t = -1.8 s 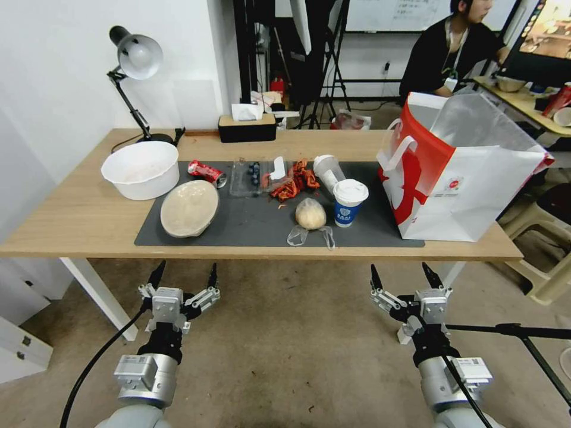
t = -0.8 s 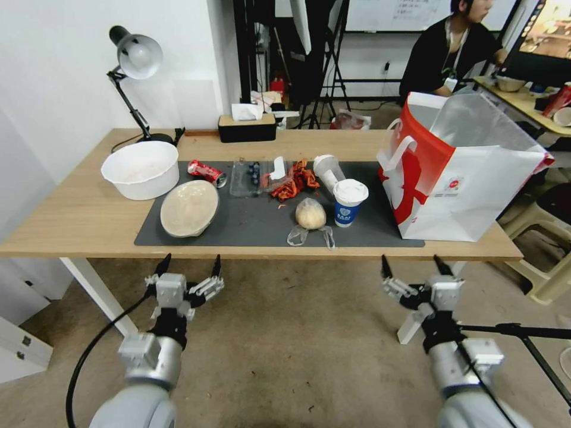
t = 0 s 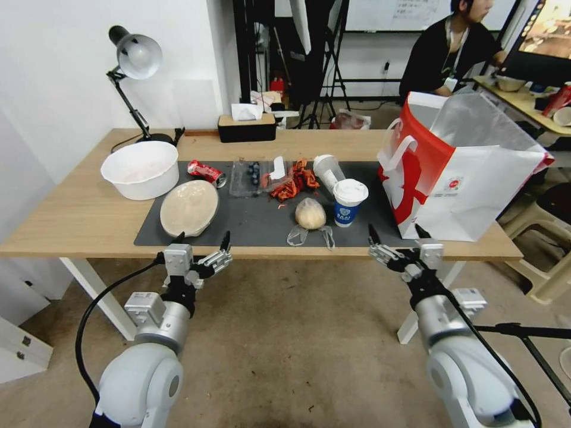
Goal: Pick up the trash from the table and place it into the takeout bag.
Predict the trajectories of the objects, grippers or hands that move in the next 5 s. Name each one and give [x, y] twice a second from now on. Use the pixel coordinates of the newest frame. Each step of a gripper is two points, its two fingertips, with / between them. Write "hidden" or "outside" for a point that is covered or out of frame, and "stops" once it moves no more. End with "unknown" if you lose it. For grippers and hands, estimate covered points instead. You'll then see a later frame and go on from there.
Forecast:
blue paper cup with white lid: [348, 202] [348, 202] [348, 202] [346, 202] [356, 178] [421, 112] [481, 92] [490, 116] [487, 120] hidden hidden
robot's left gripper: [187, 234]/[230, 233] [178, 235]/[221, 233] [173, 236]/[217, 233] [173, 236]/[216, 234] [173, 237]/[217, 234] [171, 237]/[215, 235] [179, 237]/[223, 236] [187, 236]/[230, 235] stops
robot's right gripper: [420, 225]/[375, 225] [386, 208]/[348, 212] [365, 206]/[332, 211] [352, 207]/[330, 210] [350, 194]/[340, 195] [414, 112]/[402, 112] [483, 98]/[471, 96] [495, 125]/[480, 119] [492, 133]/[476, 125] [503, 117]/[466, 97] [502, 79]/[448, 75]

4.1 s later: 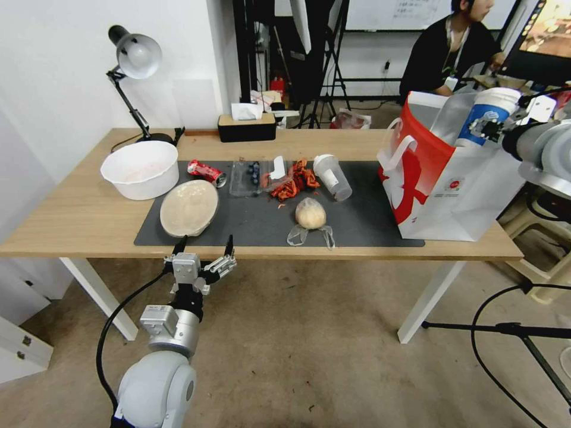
bun in clear plastic bag: [310, 219] [310, 219] [310, 219] [310, 219] [310, 219] [310, 219] [310, 219] [309, 219] [308, 220] [311, 207] [367, 136]
robot's left gripper: [188, 237]/[232, 237] [187, 236]/[230, 236] [185, 236]/[229, 236] [182, 237]/[225, 237] [183, 239]/[226, 239] [182, 240]/[225, 240] [176, 242]/[220, 241] [165, 242]/[210, 240] [160, 241]/[205, 239] stops
robot's right gripper: [494, 133]/[474, 123] [506, 101]/[466, 80] [494, 89]/[437, 92] [472, 171]/[413, 175] [452, 244]/[402, 243] [435, 233]/[388, 230] [378, 205]/[340, 202] [338, 206]/[303, 206] [322, 213]/[299, 213] [315, 213]/[310, 213] [355, 128]/[353, 127]

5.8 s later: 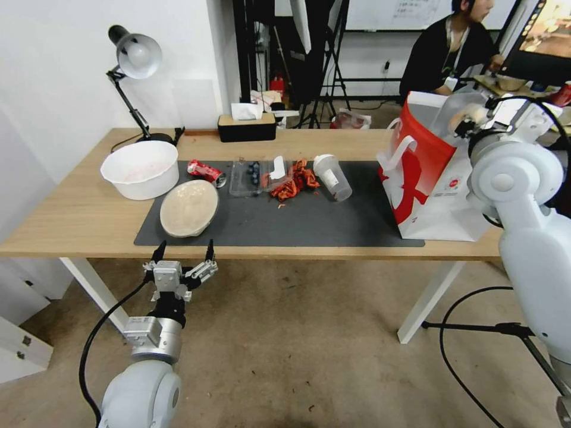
robot's left gripper: [167, 242]/[212, 241] [168, 242]/[212, 241] [168, 242]/[213, 241] [167, 242]/[212, 241] [165, 243]/[210, 242] [165, 244]/[210, 242] [165, 244]/[210, 243] [162, 245]/[207, 243] [157, 245]/[202, 243] stops
robot's right gripper: [479, 117]/[471, 114] [492, 130]/[459, 117] [497, 83]/[454, 62] [442, 129]/[385, 138] [431, 225]/[379, 228] [422, 253]/[375, 251] [412, 220]/[369, 218] [375, 189]/[340, 187] [358, 187]/[327, 185] [351, 191]/[322, 189] [344, 191]/[327, 190]

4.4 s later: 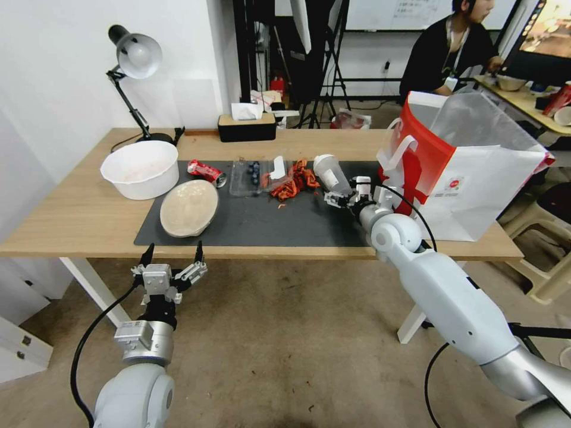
clear plastic cup with white lid: [332, 177] [331, 172] [330, 167] [392, 121] [453, 75] hidden hidden hidden hidden hidden hidden
robot's right gripper: [353, 190]/[323, 188] [346, 191]/[326, 190] [342, 181]/[326, 179] [385, 97]/[363, 95] [472, 104]/[445, 100] [498, 112]/[451, 102] [472, 77]/[426, 69] [432, 140]/[379, 151] [435, 222]/[386, 224] [423, 254]/[378, 253] [417, 247]/[373, 247]

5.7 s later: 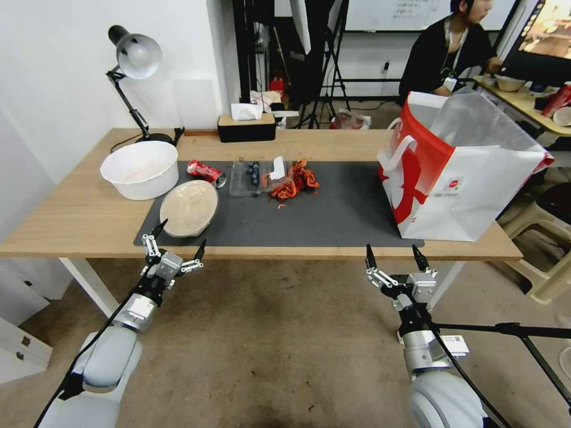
beige oval paper bowl: [189, 209] [189, 208] [189, 208] [211, 195] [247, 174] [300, 153] [360, 121] [429, 95] hidden hidden hidden
robot's left gripper: [168, 221]/[205, 241] [176, 220]/[196, 234] [188, 226]/[190, 228] [205, 215]/[205, 215] [239, 189]/[239, 190] [281, 167]/[282, 167] [346, 125]/[347, 126] [427, 95]/[427, 95] [457, 103]/[457, 103] [466, 91]/[473, 113] [374, 79]/[405, 111]

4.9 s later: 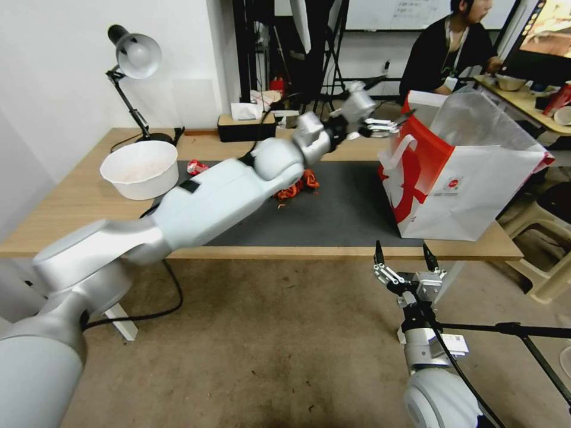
robot's left gripper: [394, 76]/[421, 109] [294, 103]/[328, 122] [229, 141]/[263, 152] [203, 173]/[242, 184] [176, 202]/[217, 209] [160, 220]/[201, 223] [158, 223]/[198, 226] [174, 206]/[212, 210] [181, 184]/[217, 186] [193, 180]/[225, 174] [200, 179]/[228, 170]
robot's right gripper: [423, 245]/[378, 242] [421, 245]/[376, 242] [415, 244]/[370, 242] stops

